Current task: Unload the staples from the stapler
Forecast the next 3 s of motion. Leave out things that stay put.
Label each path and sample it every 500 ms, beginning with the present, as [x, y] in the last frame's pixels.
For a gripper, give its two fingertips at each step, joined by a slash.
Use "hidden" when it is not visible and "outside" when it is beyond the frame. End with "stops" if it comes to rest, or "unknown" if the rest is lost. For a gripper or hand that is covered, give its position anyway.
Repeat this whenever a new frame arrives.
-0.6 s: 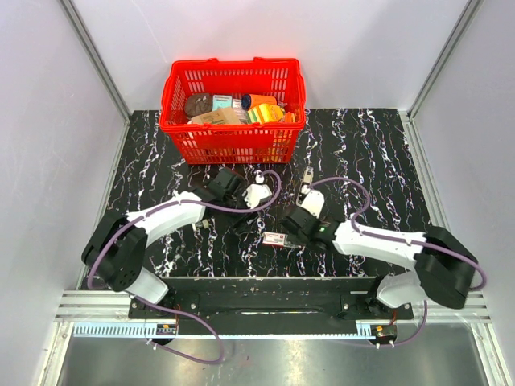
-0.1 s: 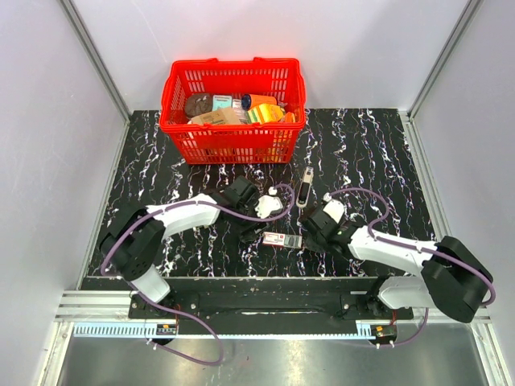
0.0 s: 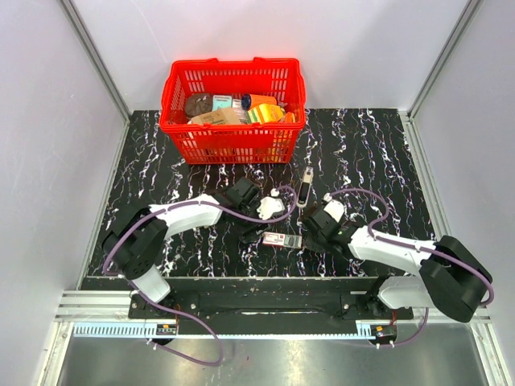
small red and white staple box: [282, 240] [279, 239] [277, 238] [272, 236] [271, 236] [268, 236] [265, 235]
robot's right gripper: [306, 242]/[308, 243] [302, 240]/[303, 241] [297, 238]/[298, 238] [289, 234]/[289, 234] [285, 230]/[285, 230] [285, 232]/[285, 232] [276, 229]/[276, 229]

